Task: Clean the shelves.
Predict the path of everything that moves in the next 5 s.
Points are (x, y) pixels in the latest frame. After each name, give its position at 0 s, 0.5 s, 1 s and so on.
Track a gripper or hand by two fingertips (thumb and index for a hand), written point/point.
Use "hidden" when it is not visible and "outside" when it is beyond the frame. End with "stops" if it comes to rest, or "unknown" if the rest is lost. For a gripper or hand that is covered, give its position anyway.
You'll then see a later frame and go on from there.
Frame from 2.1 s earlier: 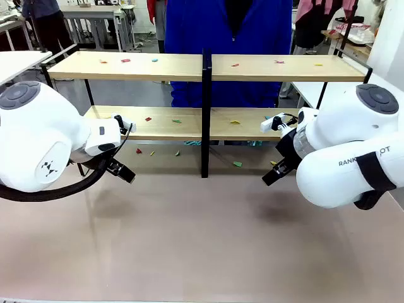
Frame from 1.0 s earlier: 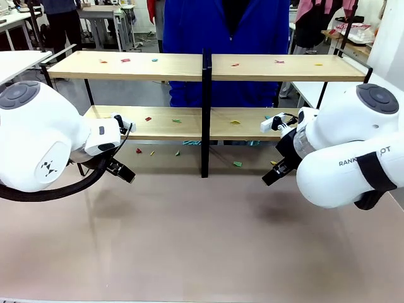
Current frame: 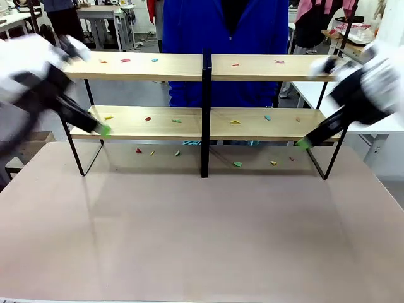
turquoise fluffy duster: (243, 139) (243, 138) (232, 129) (230, 38) (246, 22) (262, 8) (275, 10) (278, 16) stops
hand on the right: outside (261, 117)/(264, 128) (256, 109)/(258, 118) (247, 42)/(242, 50) (257, 19)/(249, 27) (263, 3)/(255, 11) (262, 9)/(258, 15) outside outside outside outside
robot's left gripper: (101, 129)/(84, 112) outside outside outside outside stops
robot's right gripper: (329, 124)/(306, 138) outside/(377, 76) outside/(390, 66) outside/(400, 50) outside/(395, 49) outside/(389, 52) outside/(389, 52) (396, 42)/(366, 38) (323, 30)/(301, 1) (317, 41)/(302, 5) (288, 43)/(275, 9)

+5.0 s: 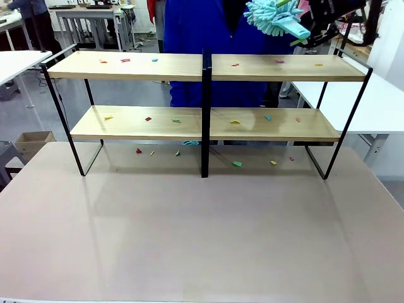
turquoise fluffy duster: (276, 16) (277, 17) (277, 17) (281, 18) (332, 10) (371, 5) (386, 3) (386, 4) (386, 4) (375, 30) (316, 160)
turquoise fluffy duster: (197, 139) (197, 139) (198, 139) (201, 139) (202, 139) (197, 138) (194, 138) (193, 138) (208, 125) (229, 97) (229, 92)
hand on the left: outside outside outside outside outside (184, 140)/(180, 145) (183, 140)/(179, 145) (183, 140)/(179, 145) (199, 105)/(198, 114) (207, 104)/(205, 112) (205, 78)/(202, 85)
hand on the right: outside outside outside (285, 37)/(252, 50) outside (261, 140)/(265, 146) (261, 140)/(264, 146) (259, 140)/(262, 145) (234, 108)/(234, 117) (243, 95)/(235, 107) outside
robot's right gripper: (288, 43)/(275, 9) (282, 28)/(280, 23) (281, 31)/(280, 25) (283, 31)/(282, 26) (351, 8)/(349, 2) outside outside outside outside outside (390, 173)/(391, 176)

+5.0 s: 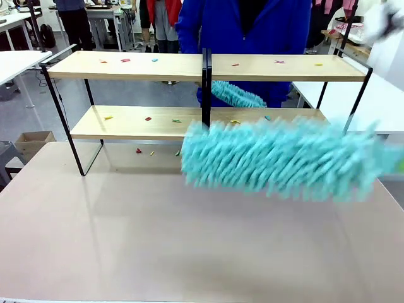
turquoise fluffy duster: (316, 160) (284, 172) (257, 186) (262, 203) (254, 201) (190, 189) (172, 173) (168, 137) (175, 132) (178, 129) (178, 127)
turquoise fluffy duster: (229, 92) (226, 82) (221, 93) (228, 98) (244, 98) (258, 99) (279, 100) (295, 100) (302, 97) (264, 112) (215, 132)
yellow paper scrap: (235, 122) (235, 122) (235, 122) (242, 122) (259, 122) hidden hidden hidden (311, 160) stops
blue paper scrap: (268, 117) (268, 117) (268, 117) (268, 117) (268, 117) (279, 119) hidden hidden (343, 165) stops
orange paper scrap: (298, 119) (298, 119) hidden hidden (298, 119) (298, 119) hidden hidden (321, 162) stops
hand on the left: (205, 78)/(202, 85) (214, 55)/(211, 62) (218, 57)/(215, 65) outside outside outside outside outside outside outside outside
robot's right gripper: (390, 173)/(391, 176) (355, 182)/(356, 185) (259, 178)/(258, 181) (381, 246)/(389, 254) (344, 221)/(348, 227) (200, 194)/(196, 197) (195, 185)/(190, 188) (182, 154)/(177, 155) (187, 151)/(181, 152) (192, 149)/(187, 150) (184, 148)/(180, 148)

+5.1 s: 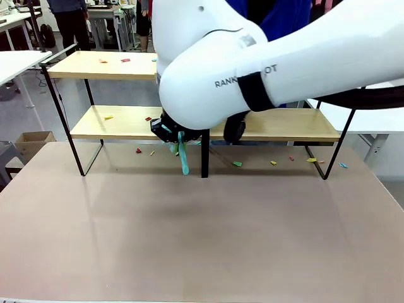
turquoise fluffy duster: (179, 126) (151, 121) (121, 117) (122, 124) (122, 130) (170, 135) (211, 141) hidden hidden hidden hidden
turquoise fluffy duster: (205, 136) (201, 137) hidden hidden hidden hidden (245, 15) (238, 22) (228, 32) (220, 42) (231, 43)
yellow paper scrap: (108, 117) (108, 117) hidden hidden (50, 205) stops
red paper scrap: (148, 119) hidden hidden hidden (71, 133) stops
hand on the left: outside outside (191, 139)/(187, 144) outside outside outside (226, 19)/(220, 30) (226, 19)/(220, 29) (226, 18)/(220, 27) (227, 17)/(221, 26) (233, 16)/(227, 27)
robot's right gripper: (180, 149)/(176, 149) (158, 145)/(154, 145) (126, 141)/(122, 141) (110, 141)/(104, 141) (133, 135)/(128, 134) (170, 154)/(165, 154) (251, 145)/(247, 144) (238, 149)/(233, 148) (370, 65)/(367, 61) outside outside

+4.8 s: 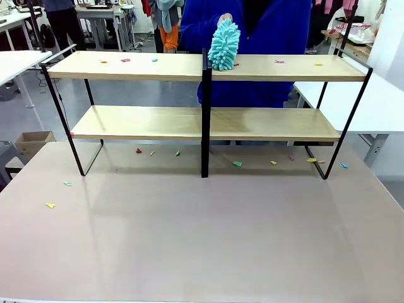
turquoise fluffy duster: hidden hidden hidden hidden (372, 54) (372, 73) (372, 98) (372, 123) (341, 200) (330, 213) (288, 205)
turquoise fluffy duster: (224, 43) (241, 43) (264, 44) (286, 45) (305, 44) (315, 44) (322, 44) (330, 44) (313, 25) (307, 22) (311, 22)
red paper scrap: (235, 64) (254, 64) hidden hidden hidden hidden hidden hidden (319, 121) stops
pink paper scrap: (279, 62) (279, 62) (282, 62) (309, 62) hidden hidden hidden (310, 162) (310, 162) (310, 162) hidden
yellow paper scrap: (318, 64) (318, 64) (318, 64) (318, 64) hidden hidden hidden (324, 151) (324, 151) (324, 151) hidden
hand on the left: (229, 16)/(223, 27) (239, 16)/(234, 28) (254, 20)/(251, 31) (270, 22)/(267, 33) (284, 24)/(281, 34) (291, 25)/(288, 35) (296, 25)/(293, 34) (300, 25)/(298, 34) (284, 17)/(282, 25) (274, 17)/(273, 26) (271, 20)/(272, 28)
robot's right gripper: outside outside outside outside outside outside outside outside outside (378, 233)/(376, 234) (305, 220)/(302, 221)

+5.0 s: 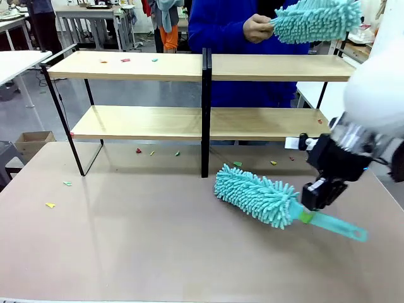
turquoise fluffy duster: (288, 205) (268, 194) (264, 191) (294, 184) (326, 186) (315, 187) (321, 194) (360, 212) (363, 212) (366, 212) (369, 213)
turquoise fluffy duster: (311, 22) (312, 32) (243, 133) (205, 136) hidden hidden hidden (177, 96) (161, 71) (145, 45) (129, 20)
orange paper scrap: (103, 61) (103, 61) (103, 61) (103, 61) (103, 61) (103, 61) (103, 61) (99, 66) (81, 93) (62, 119) (44, 145)
blue paper scrap: (155, 60) (155, 60) (155, 60) (155, 60) (155, 60) (155, 60) (155, 60) (148, 66) (117, 93) (85, 121) (54, 149)
green paper scrap: (237, 164) hidden hidden hidden hidden hidden hidden (314, 163) stops
yellow paper scrap: (273, 163) (273, 163) (273, 163) hidden hidden hidden hidden (313, 166) stops
pink paper scrap: (291, 158) hidden hidden (291, 158) hidden hidden hidden (308, 159) stops
hand on the left: (271, 20)/(272, 28) (266, 30)/(275, 37) (227, 105)/(223, 114) (186, 138)/(181, 143) (185, 138)/(181, 143) (182, 139)/(177, 144) (180, 128)/(177, 134) (168, 80)/(165, 86) (157, 60)/(153, 66) (146, 39)/(141, 45) (135, 19)/(129, 24)
hand on the right: outside outside outside outside (260, 140)/(262, 145) (259, 140)/(263, 145) (256, 139)/(257, 144) (251, 139)/(252, 144) stops
robot's right gripper: (305, 220)/(302, 221) (283, 210)/(280, 211) (282, 207)/(279, 208) (307, 200)/(303, 200) (339, 205)/(334, 205) (327, 202)/(322, 203) (318, 206)/(314, 207) outside outside outside outside

